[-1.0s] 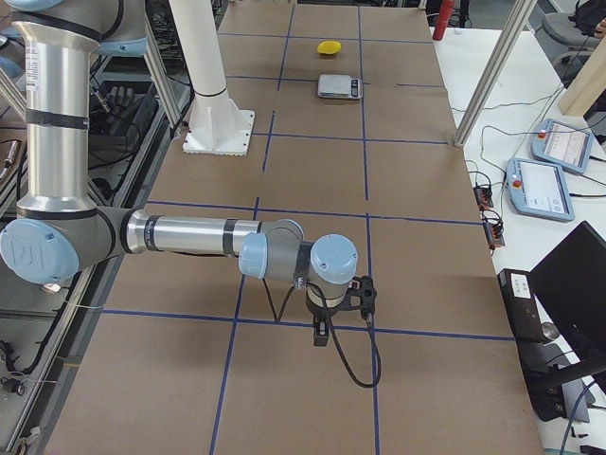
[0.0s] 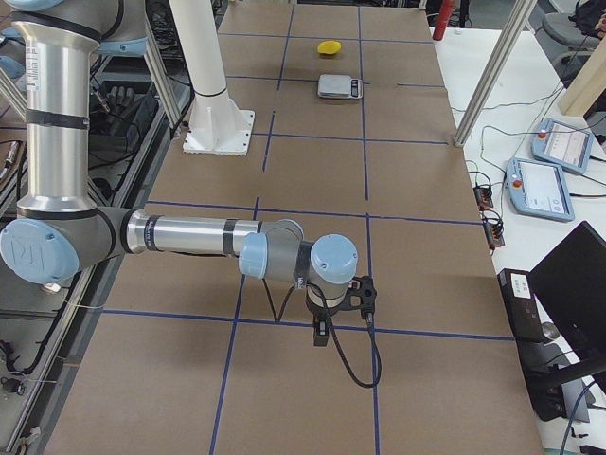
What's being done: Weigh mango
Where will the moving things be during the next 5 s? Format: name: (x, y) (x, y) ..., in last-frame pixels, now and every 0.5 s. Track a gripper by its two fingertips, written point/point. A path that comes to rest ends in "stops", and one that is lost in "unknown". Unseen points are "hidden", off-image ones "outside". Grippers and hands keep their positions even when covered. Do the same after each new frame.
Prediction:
yellow mango: (329, 47) (329, 47) (329, 47) (329, 47) (329, 46) (329, 42) (332, 39) (337, 40) (345, 59) (339, 74) (339, 75)
robot's left gripper: outside/(344, 4) (339, 18)/(339, 26) (334, 38)/(335, 45) (331, 46)/(331, 55) (329, 50)/(329, 58) (329, 48)/(328, 53) (328, 41)/(328, 46) (339, 43)/(340, 48) (344, 64)/(346, 70) (338, 78)/(340, 84) (338, 80)/(339, 87)

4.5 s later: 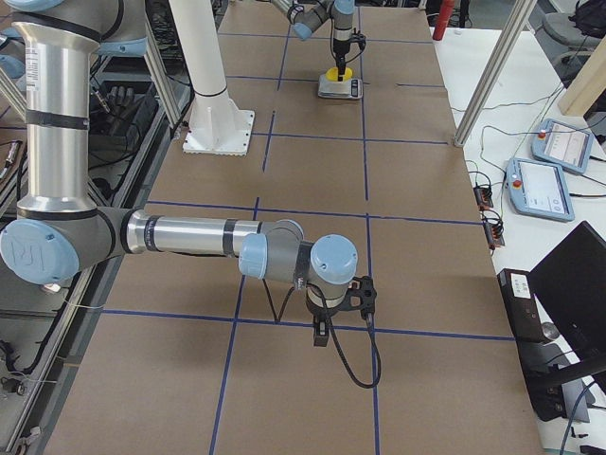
robot's left gripper: (338, 78)/(340, 84) (338, 80)/(339, 87) (341, 71)/(343, 81) (345, 46)/(347, 55) (351, 9)/(349, 19) outside/(346, 5) outside/(339, 6) stops

